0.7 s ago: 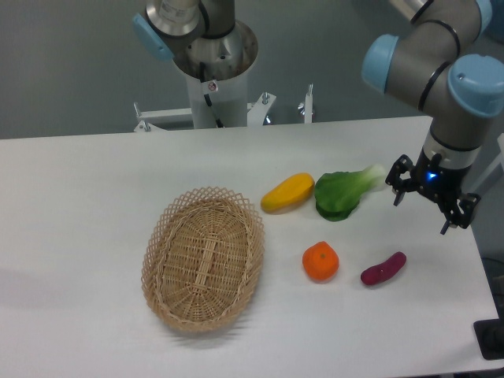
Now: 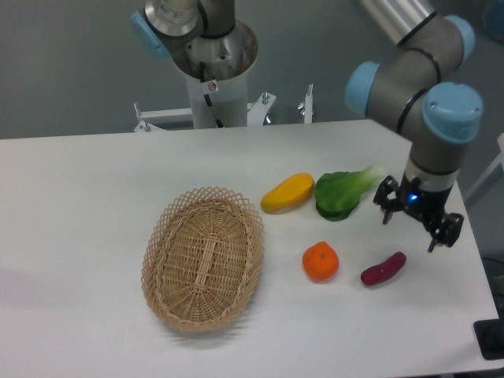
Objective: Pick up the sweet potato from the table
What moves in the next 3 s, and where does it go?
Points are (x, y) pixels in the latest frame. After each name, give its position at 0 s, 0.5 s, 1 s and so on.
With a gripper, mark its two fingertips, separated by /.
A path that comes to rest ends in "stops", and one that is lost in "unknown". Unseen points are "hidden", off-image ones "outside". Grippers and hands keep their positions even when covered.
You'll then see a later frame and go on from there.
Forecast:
gripper: (434, 241)/(391, 216) (410, 271)/(371, 247) (401, 280)/(368, 251) (398, 286)/(366, 258) (388, 277)/(381, 271) (396, 276)/(391, 272) (385, 272)/(377, 268)

